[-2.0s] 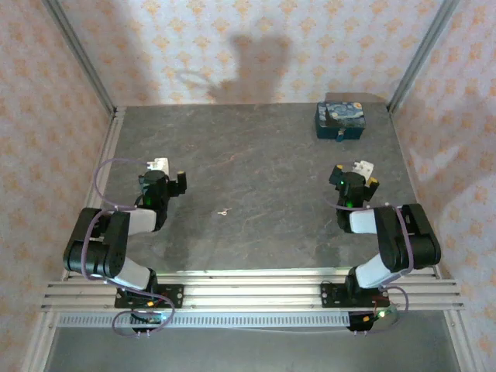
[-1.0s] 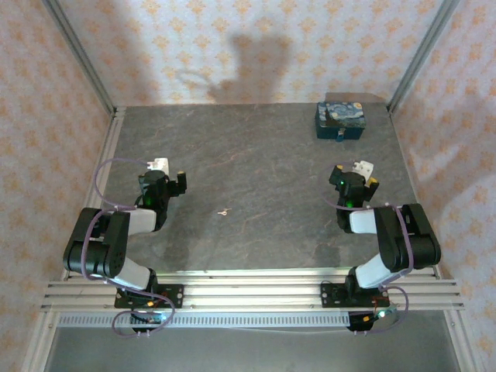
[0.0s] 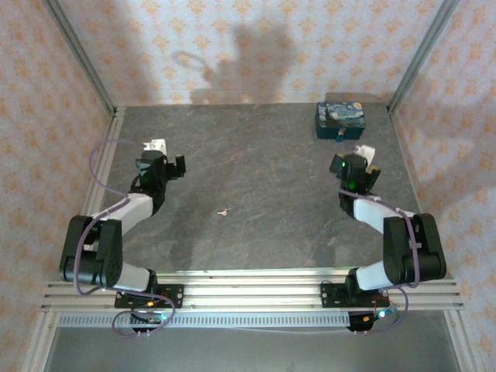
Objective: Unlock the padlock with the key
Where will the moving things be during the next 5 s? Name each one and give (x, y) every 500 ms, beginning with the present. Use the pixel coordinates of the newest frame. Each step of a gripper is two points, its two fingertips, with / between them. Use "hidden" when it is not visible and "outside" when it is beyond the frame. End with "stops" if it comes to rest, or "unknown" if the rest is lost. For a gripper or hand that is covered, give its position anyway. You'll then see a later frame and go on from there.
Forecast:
blue Starry Night tin box with padlock: (340, 121) (340, 121) (340, 121) (339, 120) (339, 120) (339, 120) (326, 125) (290, 133) (254, 140) (247, 142) (249, 144)
robot's left gripper: (149, 159)/(177, 157) (186, 136)/(210, 134) (209, 151)/(230, 151) (209, 155)/(230, 154) (209, 158)/(229, 157) (212, 159)/(232, 159) (213, 162)/(233, 162) (207, 167)/(227, 167) (206, 170)/(226, 169) (207, 162)/(220, 158) (224, 147)/(232, 144)
robot's right gripper: (343, 158)/(369, 167) (324, 92)/(346, 101) (314, 120)/(331, 127) (280, 144)/(296, 148) (309, 115)/(326, 121) (304, 116)/(323, 121) (290, 122)/(306, 124) (244, 137)/(260, 137) (221, 148)/(238, 149) (268, 116)/(286, 122) (256, 130)/(267, 132)

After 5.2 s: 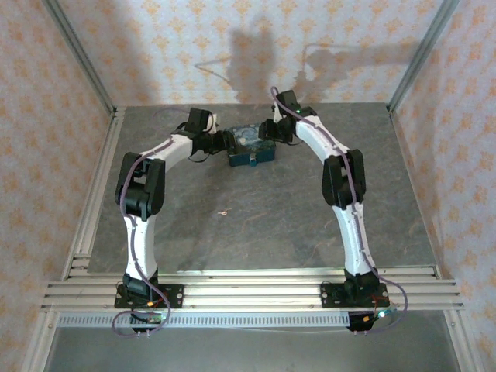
robot's left gripper: (226, 146)/(234, 143) (217, 150)/(232, 147) (202, 193)/(212, 190) (216, 208)/(221, 206) (220, 207)/(225, 205) (223, 209)/(227, 208) (227, 209)/(227, 209) (227, 208)/(227, 208) (227, 208)/(227, 208) (228, 207)/(228, 207) (229, 204)/(229, 204)
robot's right gripper: (260, 137)/(272, 138) (266, 143)/(284, 146) (272, 164)/(290, 169) (255, 186)/(273, 190) (254, 185)/(272, 190) (254, 186)/(272, 190) (252, 185)/(270, 190) (242, 193)/(255, 200) (237, 198)/(246, 204) stops

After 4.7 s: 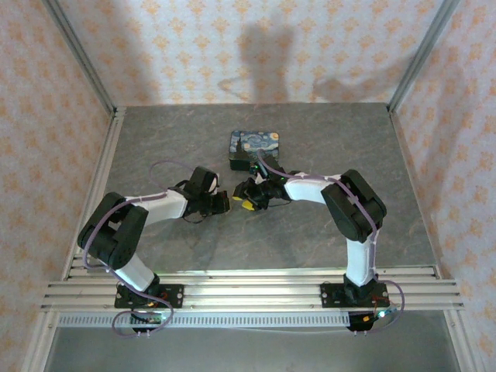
robot's right gripper: (234, 198)/(243, 204) (233, 196)/(241, 203) (231, 195)/(238, 203) (232, 197)/(238, 205) (230, 198)/(236, 206) (230, 200)/(236, 206) (231, 202)/(235, 206) (231, 201)/(235, 207) (231, 205)/(231, 205) (230, 204)/(230, 204) (235, 204)/(236, 206)

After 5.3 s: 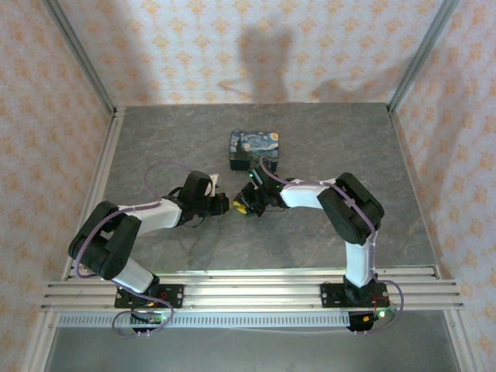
small silver keys on a ring: (229, 209) (229, 210) (228, 212) (227, 213) hidden hidden hidden hidden hidden (222, 186) (221, 187)
robot's left gripper: (229, 204)/(229, 204) (229, 206)/(229, 206) (229, 207)/(229, 207) (221, 206)/(227, 205) (199, 212)/(205, 211) (194, 215)/(200, 212) (193, 215)/(200, 213) (192, 215)/(198, 213) (190, 200)/(198, 196) (213, 183)/(218, 181) (216, 181)/(219, 180)
robot's right gripper: (235, 203)/(239, 207) (246, 203)/(257, 207) (242, 207)/(253, 210) (239, 203)/(249, 204) (225, 212)/(235, 208) (231, 213)/(239, 208) (227, 217)/(235, 211) (231, 214)/(232, 214) (237, 196)/(238, 196) (230, 187)/(230, 187) (228, 189)/(229, 189)

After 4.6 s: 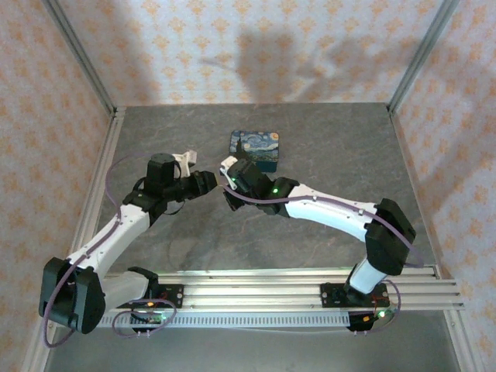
robot's left gripper: (215, 181)/(219, 180) (216, 181)/(220, 180) (219, 184)/(222, 183) (223, 183)/(223, 183) (222, 175)/(222, 175) (226, 174)/(226, 174) (227, 176)/(227, 176) (229, 179)/(229, 179) (227, 182)/(232, 182) (222, 180)/(227, 180) (223, 180)/(226, 180)
robot's right gripper: (229, 188)/(229, 187) (228, 189)/(228, 189) (227, 191)/(228, 191) (227, 192)/(228, 191) (242, 179)/(251, 175) (228, 188)/(236, 185) (229, 188)/(229, 188) (230, 191)/(231, 190) stops

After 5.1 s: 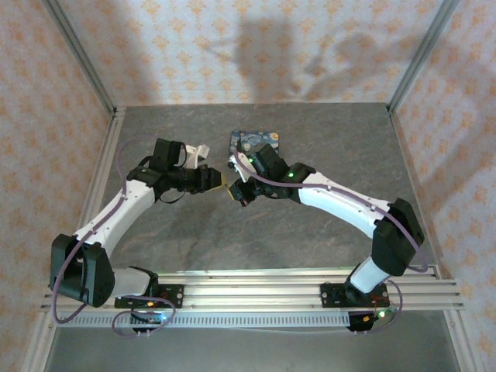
small silver keys on a ring: (226, 186) (226, 186) (226, 186) (227, 186) (226, 184) (226, 183) (225, 182) (221, 190) (215, 201) stops
robot's left gripper: (222, 182)/(225, 181) (223, 181)/(225, 180) (224, 181)/(226, 179) (225, 179)/(225, 179) (224, 178)/(224, 178) (225, 175)/(226, 175) (226, 172)/(226, 172) (218, 167)/(224, 167) (205, 179)/(213, 177) (212, 191)/(219, 190) (215, 193)/(220, 193)
robot's right gripper: (231, 192)/(231, 192) (230, 191)/(231, 190) (230, 191)/(230, 191) (230, 192)/(230, 192) (230, 189)/(237, 184) (230, 181)/(237, 179) (225, 189)/(225, 189) (230, 186)/(230, 186) (241, 178)/(241, 178) (251, 183)/(251, 183) (253, 181)/(254, 181)

